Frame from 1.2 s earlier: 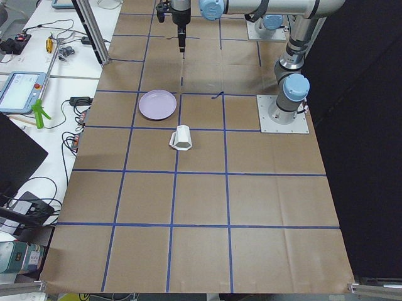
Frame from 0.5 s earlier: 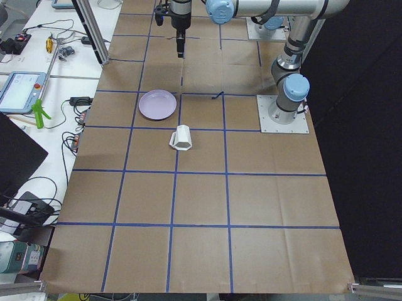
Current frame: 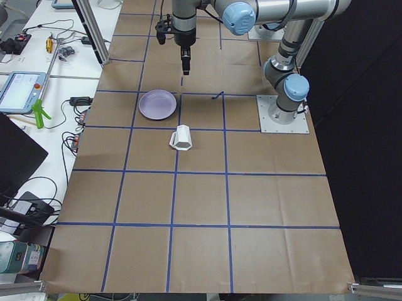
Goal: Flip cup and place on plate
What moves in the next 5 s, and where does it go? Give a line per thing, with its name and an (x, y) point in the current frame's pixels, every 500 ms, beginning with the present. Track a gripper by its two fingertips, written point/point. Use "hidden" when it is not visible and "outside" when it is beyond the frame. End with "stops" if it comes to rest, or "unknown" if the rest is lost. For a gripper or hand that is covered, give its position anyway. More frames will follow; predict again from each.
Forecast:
white faceted cup: (182, 138) (182, 138) (182, 138) (182, 138) (182, 138) (182, 138) (182, 138) (180, 137) (176, 130) (171, 119) (166, 107)
robot's left gripper: (187, 75)/(186, 59) (197, 104)/(198, 85) (208, 142)/(210, 120) (200, 162)/(201, 140) (189, 159)/(189, 140) (185, 149)/(185, 131) (183, 147)/(184, 130) (183, 142)/(184, 128) (181, 130)/(181, 126) (177, 120)/(177, 120) (170, 103)/(170, 102)

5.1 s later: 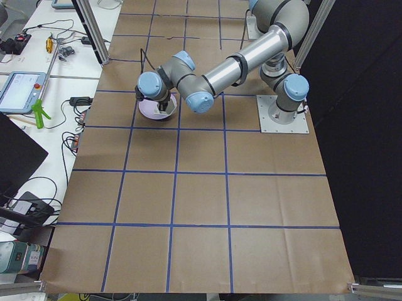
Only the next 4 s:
white faceted cup: (165, 105) (159, 100) (155, 97) stops
robot's left gripper: (169, 100)/(169, 99) (163, 89)/(163, 88) (161, 91)/(161, 91) (161, 91)/(162, 90) (161, 93)/(163, 90) (160, 88)/(168, 79) (169, 67)/(175, 56) (179, 52)/(183, 40) (184, 52)/(187, 40)

